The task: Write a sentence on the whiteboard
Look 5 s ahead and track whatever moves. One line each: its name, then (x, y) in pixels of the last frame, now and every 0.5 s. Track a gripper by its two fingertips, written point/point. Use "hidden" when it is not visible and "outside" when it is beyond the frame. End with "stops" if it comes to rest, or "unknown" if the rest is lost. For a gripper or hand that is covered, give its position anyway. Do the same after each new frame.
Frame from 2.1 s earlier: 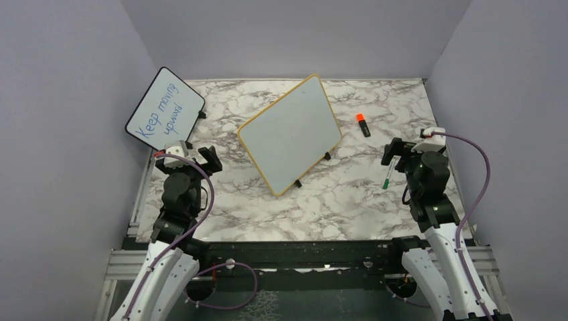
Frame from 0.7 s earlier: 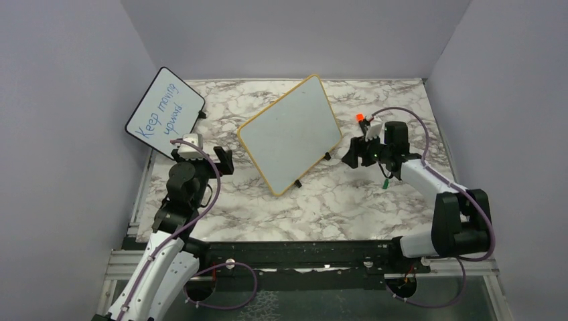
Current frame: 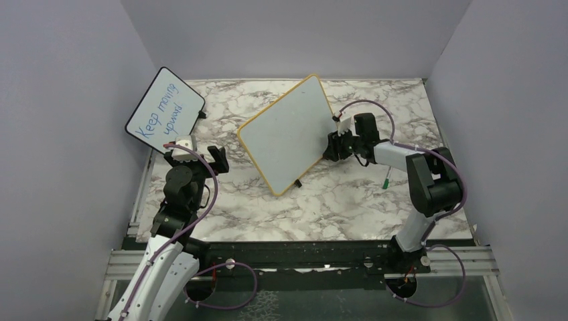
yellow-framed whiteboard: (291, 134) (290, 132) (300, 136) (304, 140) stops
robot's left gripper: (194, 151)/(222, 147) (194, 150)/(222, 147) (192, 150)/(220, 146) (193, 150)/(221, 147) (192, 151)/(220, 147) (192, 151)/(220, 147) (193, 151)/(221, 148) (194, 151)/(221, 148) (197, 151)/(224, 148) (202, 151)/(229, 150) (213, 145)/(240, 151)
robot's right gripper: (323, 155)/(330, 151) (325, 153)/(326, 153) (331, 168)/(333, 167) (335, 172)/(337, 171) (336, 173)/(340, 171) (344, 164)/(368, 159) (373, 158)/(399, 164) (385, 162)/(407, 171) (389, 165)/(397, 169) (391, 169)/(391, 169) (390, 162)/(390, 162)

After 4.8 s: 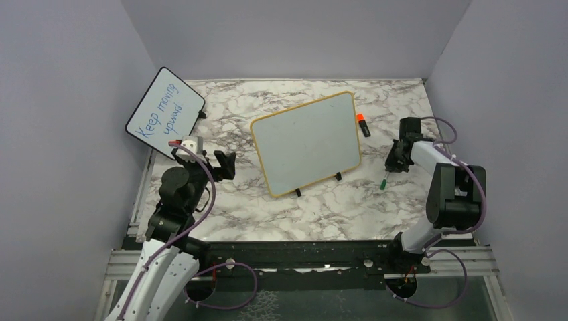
white marker pen: (388, 174) (382, 159) (366, 148) (354, 145) (354, 144) (355, 143) (353, 142) (337, 142) (322, 149) (323, 163) (325, 167)
green marker cap: (383, 184) (376, 168) (361, 160) (349, 157) hidden hidden hidden hidden hidden hidden hidden
robot's left gripper: (207, 150)/(235, 153) (227, 144)/(251, 152) (273, 150)/(291, 160) (304, 147)/(326, 155) (332, 148)/(350, 156) (342, 151)/(354, 157) (347, 154)/(347, 155) (328, 157)/(329, 157) (304, 160)/(304, 161) (306, 170)/(306, 170) (308, 170)/(308, 170)
robot's right gripper: (390, 169)/(390, 169) (385, 149)/(385, 150) (369, 136)/(369, 136) (355, 135)/(356, 135) (357, 135)/(357, 135) (357, 136)/(357, 136) (356, 136)/(357, 136) (351, 126)/(360, 129) (340, 140)/(349, 140) (326, 153)/(331, 152) (322, 159)/(326, 158)

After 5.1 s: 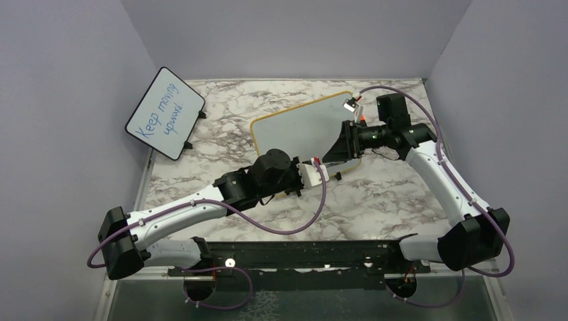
white marker pen: (325, 167) (323, 165) (324, 164) (325, 163) (325, 162) (328, 161) (328, 159) (338, 152) (348, 149) (356, 148) (358, 149)
robot's left gripper: (308, 170)/(308, 171) (307, 167)/(308, 167) (310, 167)/(310, 168) (311, 169)/(311, 169) (311, 168)/(311, 169) (309, 166)/(309, 166) (285, 166)/(285, 166) (258, 156)/(258, 156) (232, 152)/(233, 152) (223, 167)/(224, 167) (227, 174)/(227, 174)
robot's right gripper: (323, 160)/(326, 159) (323, 164)/(329, 163) (322, 163)/(326, 163) (323, 163)/(324, 162) (323, 163)/(324, 163) (323, 162)/(324, 162) (327, 158)/(328, 158) (337, 151)/(338, 150) (350, 146)/(352, 145) (353, 146)/(356, 145) (356, 147)/(358, 146)

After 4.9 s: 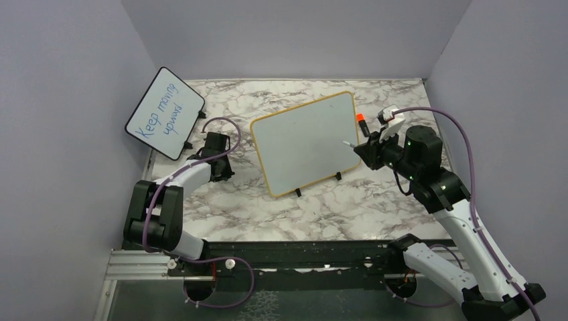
white marker pen: (359, 149) (358, 150) (353, 153) (350, 150) (331, 149) (304, 149) (293, 148) (291, 149) (290, 148) (283, 142) (274, 142)
robot's left gripper: (227, 175)/(227, 175) (224, 173)/(231, 171) (213, 166)/(232, 160) (216, 152)/(240, 147) (213, 133)/(237, 128) (235, 125)/(254, 127) (250, 127)/(262, 130) (256, 118)/(261, 121) (259, 125)/(260, 126) stops
robot's right gripper: (356, 147)/(358, 146) (355, 149)/(357, 147) (352, 155)/(354, 154) (351, 146)/(353, 145) (335, 141)/(337, 140) (301, 148)/(304, 146) (291, 146)/(293, 144) (287, 148)/(289, 147) (286, 146)/(289, 144) (280, 143)/(283, 141) (273, 144)/(275, 142)

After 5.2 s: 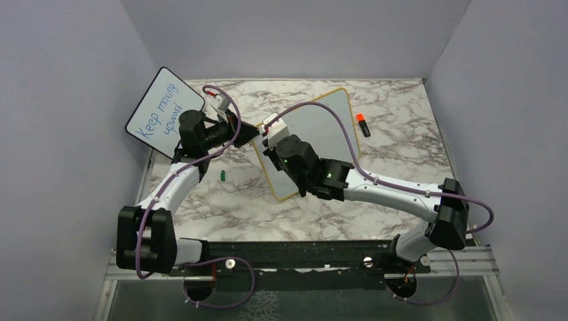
robot's right gripper: (270, 145)/(272, 144) (268, 144)/(270, 143) (268, 144)/(271, 142) (271, 150)/(273, 148) (275, 157)/(277, 156) (271, 147)/(273, 145) (269, 143)/(271, 142) (269, 143)/(271, 141) (273, 140)/(276, 138) (275, 145)/(278, 143) (272, 148)/(275, 146)

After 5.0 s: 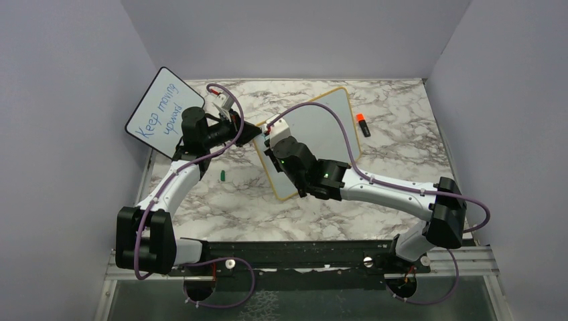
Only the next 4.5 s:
robot's right gripper: (272, 148)/(275, 146) (272, 147)/(274, 146) (283, 144)/(285, 143) (282, 142)/(285, 141) (281, 143)/(284, 141) (279, 144)/(281, 143) (278, 148)/(281, 146) (280, 149)/(282, 148) (284, 149)/(287, 148) (286, 145)/(288, 144)

